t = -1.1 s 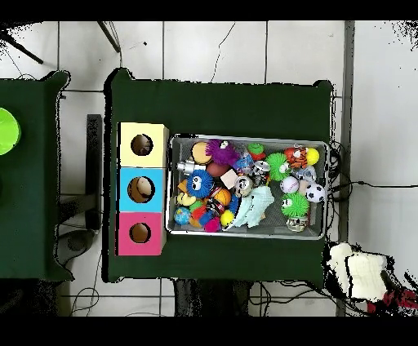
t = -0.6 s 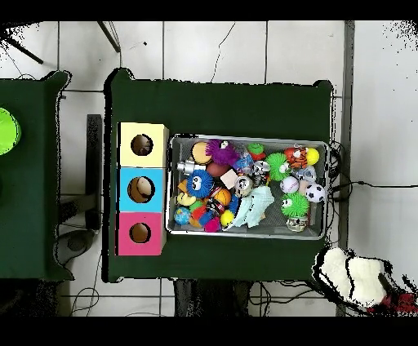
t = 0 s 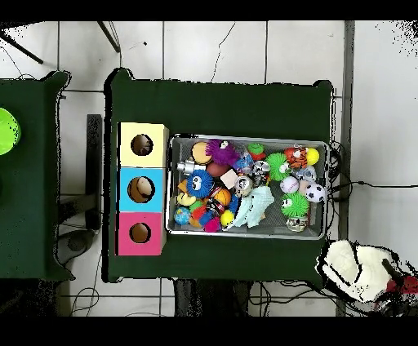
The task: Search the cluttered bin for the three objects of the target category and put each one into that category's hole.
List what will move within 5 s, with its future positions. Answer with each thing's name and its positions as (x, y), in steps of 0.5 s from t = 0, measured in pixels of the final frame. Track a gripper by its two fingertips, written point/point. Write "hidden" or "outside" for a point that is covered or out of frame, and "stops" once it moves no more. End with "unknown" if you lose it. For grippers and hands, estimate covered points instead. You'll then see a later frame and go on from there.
cream cloth: (359, 269) (349, 246) (342, 225) (344, 209) (359, 215) (364, 209) (365, 198) (356, 202) (369, 209) (359, 219) (353, 220)
gripper: (395, 268)/(400, 287) (377, 239)/(384, 257) (370, 217)/(377, 234) (364, 200)/(370, 215) (393, 217)/(393, 217) (406, 209)/(406, 209) (397, 199)/(397, 200) (403, 187)/(409, 204) outside (399, 226)/(399, 226) (397, 221)/(397, 221)

